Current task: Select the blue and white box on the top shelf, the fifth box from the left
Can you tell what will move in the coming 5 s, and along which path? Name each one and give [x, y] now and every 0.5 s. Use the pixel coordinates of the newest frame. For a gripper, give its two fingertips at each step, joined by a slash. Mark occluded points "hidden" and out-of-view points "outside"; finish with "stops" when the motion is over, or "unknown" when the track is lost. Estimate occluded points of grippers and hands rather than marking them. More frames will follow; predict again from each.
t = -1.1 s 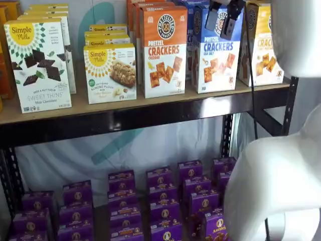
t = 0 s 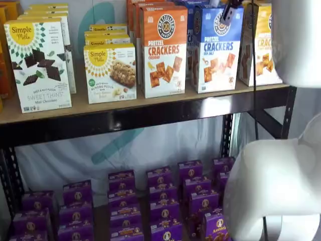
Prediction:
blue and white pretzel crackers box: [217, 49] [217, 49] [217, 49] [217, 49] [217, 49] [217, 49] [218, 49] [218, 49] [219, 49] [222, 48] [225, 48]
robot gripper: [225, 23]/[213, 6] [219, 16]/[214, 1] [221, 16]/[215, 2] [221, 20]/[215, 5] [222, 24]/[215, 9] [223, 27]/[215, 13] [222, 29]/[214, 17] [221, 31]/[214, 22] [221, 30]/[214, 23] [225, 29]/[218, 22] [228, 28]/[221, 21]

